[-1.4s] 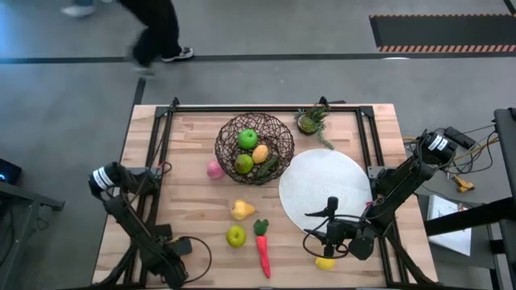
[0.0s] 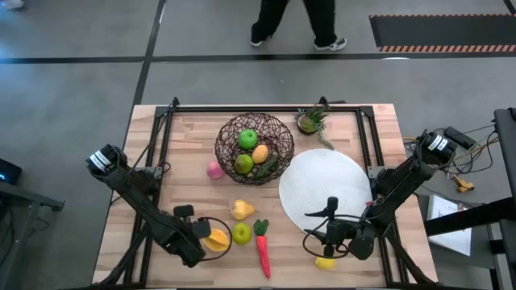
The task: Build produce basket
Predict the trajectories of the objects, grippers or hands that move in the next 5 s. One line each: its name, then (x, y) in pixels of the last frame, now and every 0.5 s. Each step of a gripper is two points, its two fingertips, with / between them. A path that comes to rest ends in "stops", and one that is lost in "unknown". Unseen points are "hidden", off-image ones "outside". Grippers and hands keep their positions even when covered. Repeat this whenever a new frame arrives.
yellow star fruit: (214, 239) hidden hidden hidden hidden (252, 174) hidden (257, 136) (262, 138) (266, 157) (268, 158)
robot's left gripper: (197, 235)/(197, 235) (217, 238)/(216, 251) (221, 235)/(216, 252) (221, 236)/(217, 248) (246, 210)/(246, 224) (263, 144)/(270, 154) (252, 121)/(260, 129) (254, 126)/(263, 134) (264, 128)/(272, 136) (266, 131)/(275, 141) (266, 130)/(275, 144)

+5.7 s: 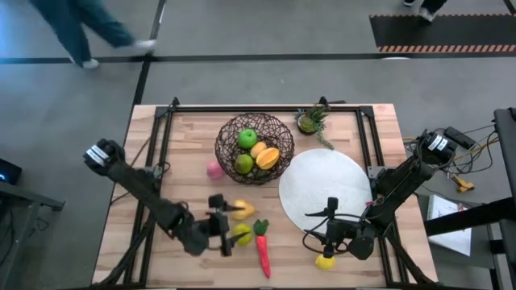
yellow lemon: (325, 262) (325, 262) (325, 262) (325, 262) (321, 259) (305, 240) (286, 209) (260, 143) (258, 135) (263, 136) (265, 138)
robot's left gripper: (246, 209)/(250, 229) (246, 206)/(253, 226) (246, 206)/(252, 225) (246, 206)/(253, 225) (247, 206)/(253, 226) (247, 206)/(253, 226) (246, 205)/(253, 224) (245, 206)/(253, 226) (244, 205)/(252, 224) (243, 205)/(252, 223) (235, 207)/(243, 227)
robot's right gripper: (304, 229)/(305, 216) (304, 237)/(305, 224) (321, 258)/(319, 244) (331, 271)/(327, 253) (329, 274)/(324, 259) (323, 271)/(319, 260) (283, 208)/(284, 198) (262, 144)/(266, 136) (258, 139)/(263, 130) (265, 136)/(271, 125) (284, 181)/(286, 168)

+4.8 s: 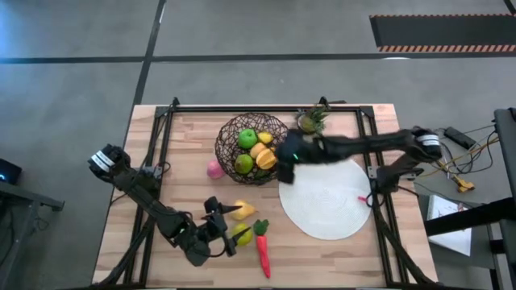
pink pomegranate: (215, 169) (215, 169) (215, 169) (215, 169) (215, 168) (214, 166) (216, 170) (223, 170) (233, 170) (237, 148) hidden
robot's left gripper: (242, 207)/(250, 226) (223, 196)/(233, 214) (201, 177)/(213, 184) (201, 168)/(214, 173) (206, 166)/(220, 172) (209, 166)/(222, 172) (214, 176)/(219, 179) (209, 182)/(215, 186) (223, 185)/(227, 192) (226, 144)/(230, 150) (225, 139)/(225, 146)
robot's right gripper: (273, 160)/(276, 148) (301, 207)/(303, 194) (306, 220)/(308, 207) stops

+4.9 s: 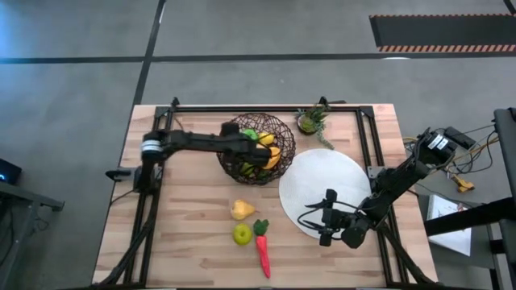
yellow star fruit: (269, 158) (265, 168) (265, 168) (265, 168) (264, 168) (264, 168) (265, 167) (269, 166) (277, 167) (305, 183) (305, 180)
yellow lemon: (266, 139) (270, 148) (270, 148) (270, 148) (270, 148) (270, 148) (272, 148) (281, 148) (293, 151) (322, 165) (314, 160)
pink pomegranate: hidden hidden hidden (235, 151) (235, 151) (235, 151) (236, 150) (245, 144) (259, 140) (286, 153) (277, 152)
dark wire basket: (256, 148) (255, 155) (255, 155) (255, 155) (255, 155) (255, 155) (256, 154) (264, 151) (275, 151) (304, 167) (297, 162)
bright green apple: (248, 139) (252, 143) (252, 143) (252, 143) (252, 143) (252, 143) (253, 142) (262, 138) (278, 139) (307, 153) (298, 147)
green mango: (245, 164) (242, 170) (242, 170) (241, 171) (241, 171) (241, 171) (242, 170) (248, 164) (257, 160) (283, 175) (279, 178)
tan potato: (259, 151) hidden hidden (259, 157) (259, 157) (259, 157) (260, 157) (268, 154) (278, 155) (306, 170) (298, 167)
dark green cucumber: (268, 168) (261, 177) (261, 177) (261, 177) (260, 177) (260, 177) (261, 177) (265, 174) (271, 174) (299, 192) (298, 192)
round white placemat: (326, 194) (326, 194) (326, 194) (326, 194) (326, 194) (326, 194) (326, 194) (326, 195) (328, 196) (332, 203) (330, 206)
robot's left gripper: (227, 139)/(227, 146) (225, 139)/(224, 146) (229, 131)/(229, 145) (226, 141)/(234, 156) (230, 206)/(238, 221) (220, 205)/(230, 217) (226, 205)/(236, 217) stops
robot's right gripper: (303, 220)/(305, 208) (303, 220)/(305, 208) (303, 220)/(305, 207) (304, 219)/(306, 207) (304, 219)/(306, 207) (298, 222)/(300, 210) (277, 211)/(276, 199) (267, 189)/(266, 179) (271, 183)/(271, 183) (302, 205)/(302, 205) (296, 204)/(296, 204)

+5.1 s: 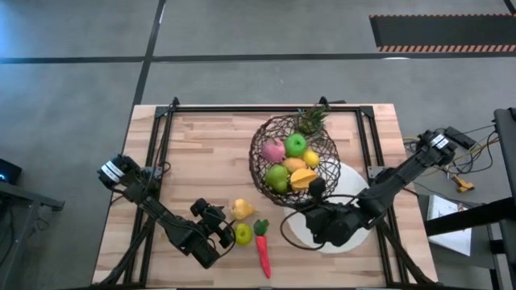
yellow star fruit: (303, 179) (331, 192) (347, 201) (346, 204) stops
yellow lemon: (310, 158) (342, 175) (350, 186) (347, 189) stops
pink pomegranate: (273, 151) (306, 164) (315, 173) (311, 179) stops
dark wire basket: (294, 160) (324, 173) (333, 182) (330, 188) (330, 192) stops
bright green apple: (295, 145) (328, 160) (337, 172) (332, 176) stops
green mango: (277, 177) (307, 188) (313, 193) (309, 199) (309, 203) stops
tan potato: (294, 165) (326, 178) (335, 188) (330, 193) stops
dark green cucumber: (297, 191) (325, 204) (327, 207) (325, 213) stops
robot's left gripper: (225, 208)/(235, 219) (226, 209)/(236, 221) (226, 209)/(236, 221) (226, 209)/(236, 221) (226, 209)/(236, 221) (227, 207)/(237, 220) (248, 222)/(249, 239) (256, 225)/(256, 243) (249, 225)/(247, 247) (245, 225)/(245, 247) (250, 229)/(251, 250)
robot's right gripper: (295, 204)/(295, 204) (320, 216)/(320, 215) (326, 222)/(326, 221) (326, 228)/(326, 227) (326, 233)/(326, 233) (325, 240)/(324, 232) (323, 243)/(322, 236) (322, 244)/(322, 237) (322, 243)/(322, 237) (322, 243)/(322, 238) (325, 247)/(325, 242)

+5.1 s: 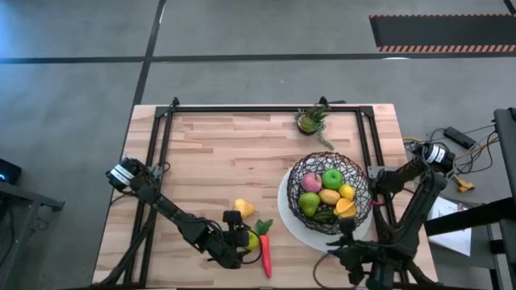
yellow-green apple: (249, 240) (275, 218) (301, 197) stops
green mango: (309, 204) (309, 204) (309, 204) (313, 204) (317, 204) stops
robot's left gripper: (250, 230)/(251, 250) (268, 231)/(268, 253) (305, 186)/(308, 206) (301, 175)/(307, 192) (301, 171)/(307, 190) (300, 165)/(307, 189) (254, 215)/(265, 241) (230, 207)/(245, 228) (231, 209)/(245, 230) (233, 210)/(246, 232) (239, 231)/(245, 255)
robot's right gripper: (328, 250)/(327, 246) (343, 266)/(342, 263) (341, 262)/(340, 259) (341, 262)/(340, 258) (340, 260)/(340, 257) (340, 261)/(339, 258) (320, 260)/(319, 257) (282, 259)/(277, 251) (265, 236)/(259, 229) (262, 233)/(259, 230) (262, 245)/(258, 240)

